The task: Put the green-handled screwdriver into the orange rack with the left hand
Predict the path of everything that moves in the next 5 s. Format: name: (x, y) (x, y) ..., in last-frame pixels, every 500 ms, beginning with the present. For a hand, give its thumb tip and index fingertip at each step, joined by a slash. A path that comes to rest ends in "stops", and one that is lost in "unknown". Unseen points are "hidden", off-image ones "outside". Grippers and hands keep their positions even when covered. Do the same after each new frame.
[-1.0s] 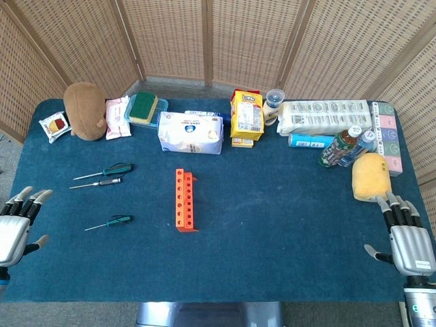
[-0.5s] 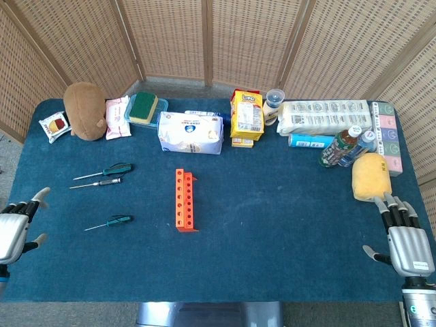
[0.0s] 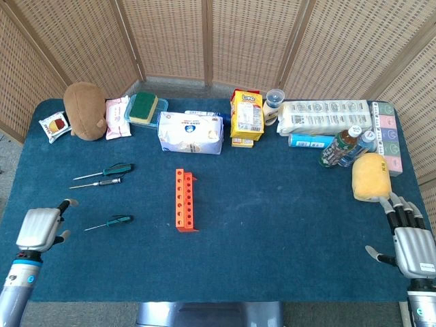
small green-handled screwdriver: (112, 222) (112, 222) (112, 222) (112, 222) (112, 222) (112, 221) (110, 217) (116, 215) (131, 223) (154, 227) (167, 223)
left robot hand: (69, 232)/(77, 204) (104, 235)/(110, 213) (115, 230)/(121, 211) (119, 228)/(125, 211) (122, 228)/(127, 213) (123, 227)/(128, 215) (119, 225)/(125, 213) (124, 221)/(131, 210) (136, 230)/(142, 218) (155, 235)/(163, 222) (168, 230)/(175, 218)
right robot hand: (367, 247)/(380, 198) (370, 247)/(386, 197) (371, 247)/(388, 197) (372, 247)/(388, 197) (372, 247)/(388, 197) (372, 247)/(389, 197) (371, 248)/(387, 198) (370, 249)/(385, 198) (369, 249)/(383, 199) (370, 249)/(384, 199) (372, 249)/(387, 198)

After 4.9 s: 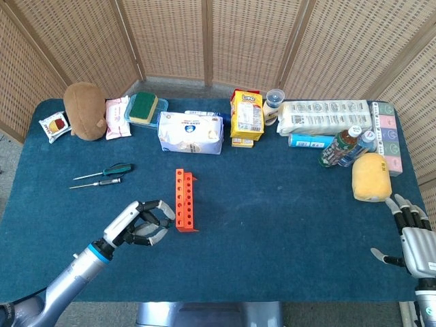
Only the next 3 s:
small green-handled screwdriver: (166, 223) (173, 222) (177, 221) stops
left robot hand: (166, 230)/(174, 219) (173, 229)/(180, 217) (177, 227)/(184, 216) (177, 227)/(184, 215) (176, 225)/(183, 213) (176, 224)/(183, 213) (178, 230)/(185, 199)

